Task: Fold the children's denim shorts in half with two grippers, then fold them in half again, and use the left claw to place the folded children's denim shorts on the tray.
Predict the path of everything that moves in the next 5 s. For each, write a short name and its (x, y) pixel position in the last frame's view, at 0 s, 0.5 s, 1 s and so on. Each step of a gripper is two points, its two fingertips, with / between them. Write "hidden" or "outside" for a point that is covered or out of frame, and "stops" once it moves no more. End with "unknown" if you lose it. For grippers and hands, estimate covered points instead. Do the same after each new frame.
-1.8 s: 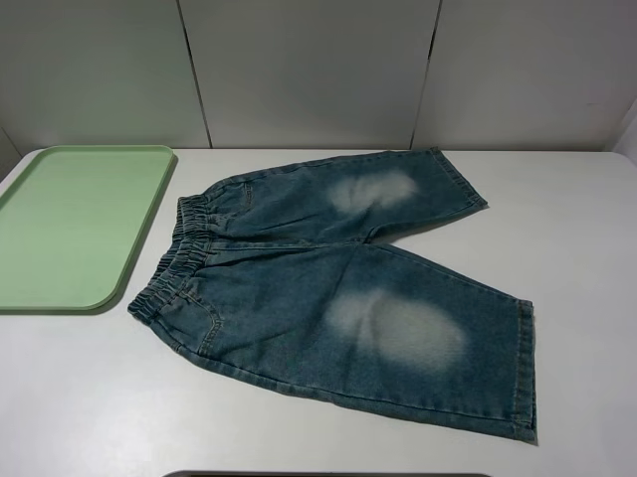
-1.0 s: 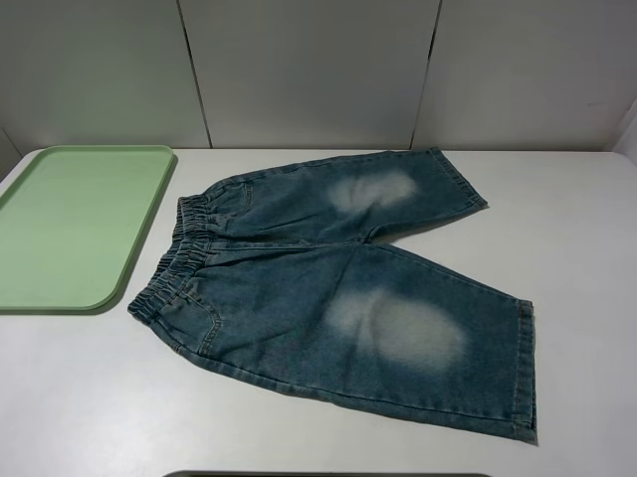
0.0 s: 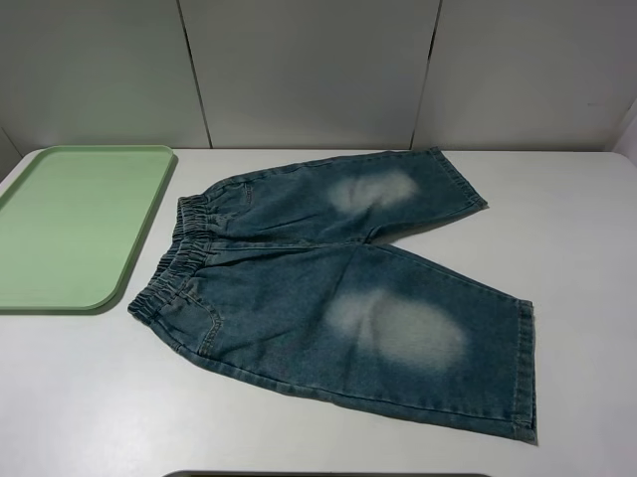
left gripper: outside outside outside (84, 240)/(105, 360) (93, 264)/(90, 413) (110, 270)/(97, 418) (130, 269)/(113, 404) (147, 275)/(126, 403) (164, 280)/(138, 402) (177, 300)/(158, 382) (188, 321)/(179, 359)
right gripper: outside outside outside (505, 210)/(476, 316) (496, 279)/(489, 421) (483, 307)/(484, 449) (471, 315)/(473, 443) (467, 321)/(468, 448) (463, 327)/(463, 453) (462, 343)/(461, 449) (460, 360)/(460, 443)

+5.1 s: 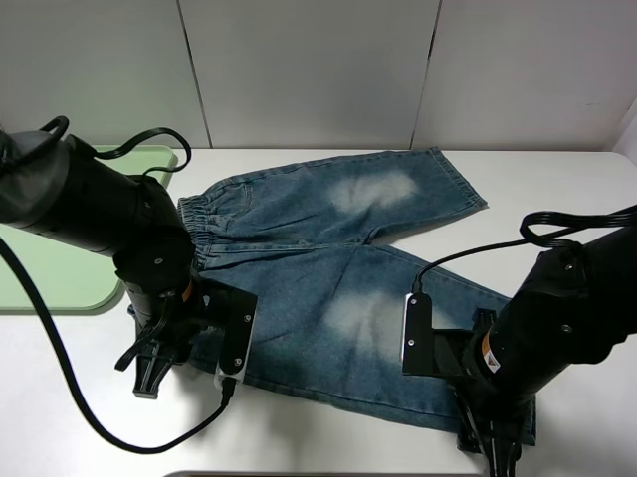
blue denim shorts: (343, 293) (343, 292) (342, 290) (337, 288) (333, 286) (336, 284) (342, 282) (316, 271) (294, 258) (290, 246) (293, 251)
left gripper: (190, 325)/(182, 356) (187, 330)/(183, 346) (180, 331)/(178, 339) (166, 327)/(164, 336) (153, 324)/(150, 332) (141, 318)/(138, 328) (129, 312)/(126, 322) (114, 284)/(113, 294) (109, 257)/(110, 266) (126, 247)/(128, 257) (141, 251)/(143, 264)
right gripper: (460, 363)/(460, 442) (458, 383)/(458, 419) (467, 393)/(467, 403) (493, 390)/(493, 400) (519, 386)/(518, 397) (536, 357)/(535, 368) (546, 312)/(547, 323) (497, 242)/(501, 251) (452, 191)/(457, 198) (437, 173)/(441, 179) (425, 178)/(429, 188)

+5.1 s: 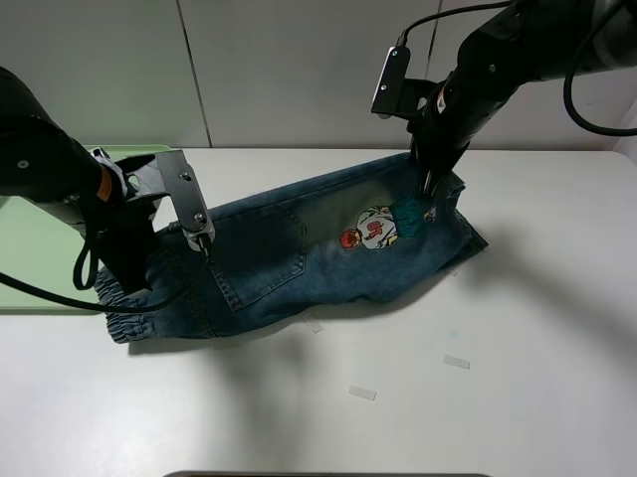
left gripper: (143, 251)/(145, 265) (136, 235)/(144, 286) (108, 221)/(127, 292) (48, 194)/(69, 238) outside outside outside outside outside outside outside
right gripper: (423, 179)/(427, 189) (415, 174)/(432, 187) (427, 148)/(445, 169) (477, 151)/(442, 179) (497, 162)/(428, 196) (495, 163)/(426, 195) (493, 162)/(424, 193) (489, 159)/(420, 189) (478, 158)/(412, 186) (473, 175)/(416, 200) (464, 180)/(414, 203)

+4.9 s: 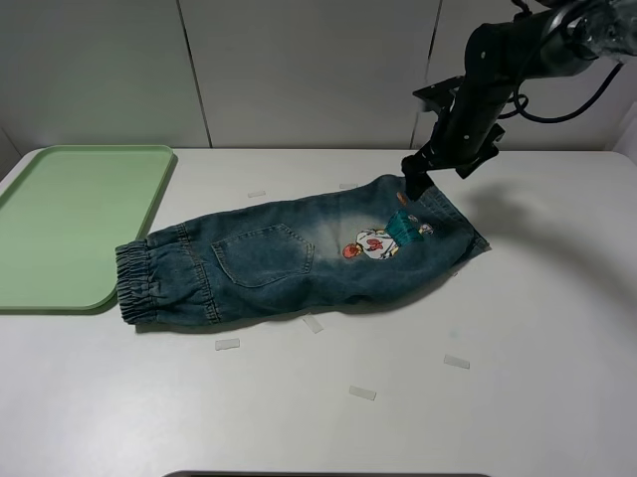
blue denim shorts: (301, 255) (301, 255) (301, 255) (307, 252) (325, 247) (375, 233) (441, 213) (477, 206) (478, 210) (450, 216) (428, 226)
right gripper: (463, 178)/(413, 201) (469, 194)/(420, 214) (464, 203)/(423, 220) (449, 206)/(430, 214) (450, 202)/(444, 206) (492, 174)/(486, 177) (549, 142)/(543, 145) (589, 125)/(582, 128) (559, 130)/(552, 132) (488, 146)/(481, 147) (427, 180)/(420, 181)

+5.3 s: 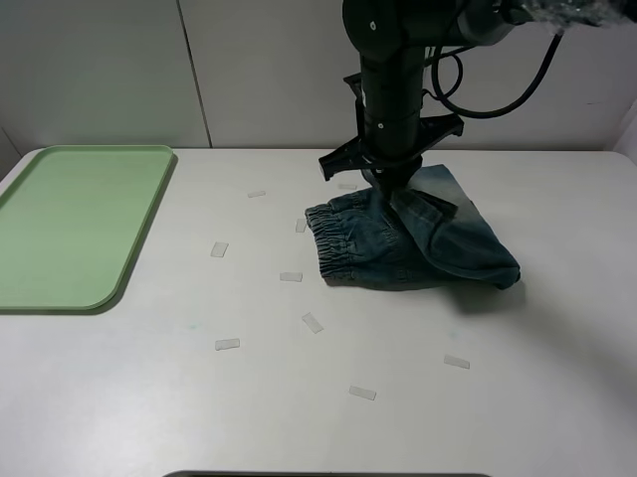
right gripper: (393, 199)/(385, 200) (395, 198)/(357, 202) (397, 197)/(329, 205) (438, 196)/(364, 219) (495, 209)/(424, 244) (585, 303)/(510, 301) outside outside outside outside outside

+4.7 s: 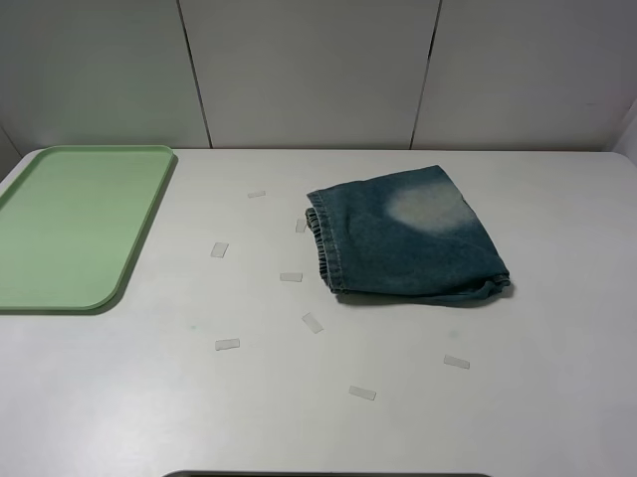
blue denim shorts: (406, 237) (406, 237) (406, 237) (406, 237) (406, 237) (406, 237) (406, 237) (407, 238) (407, 238) (404, 238) (331, 229)
left gripper: outside outside outside (32, 176)/(70, 201) (193, 209)/(260, 221) (285, 236)/(359, 240) (306, 251)/(377, 252) (313, 256)/(374, 257) (323, 252)/(362, 253) (334, 245)/(347, 246) (267, 222)/(277, 223)

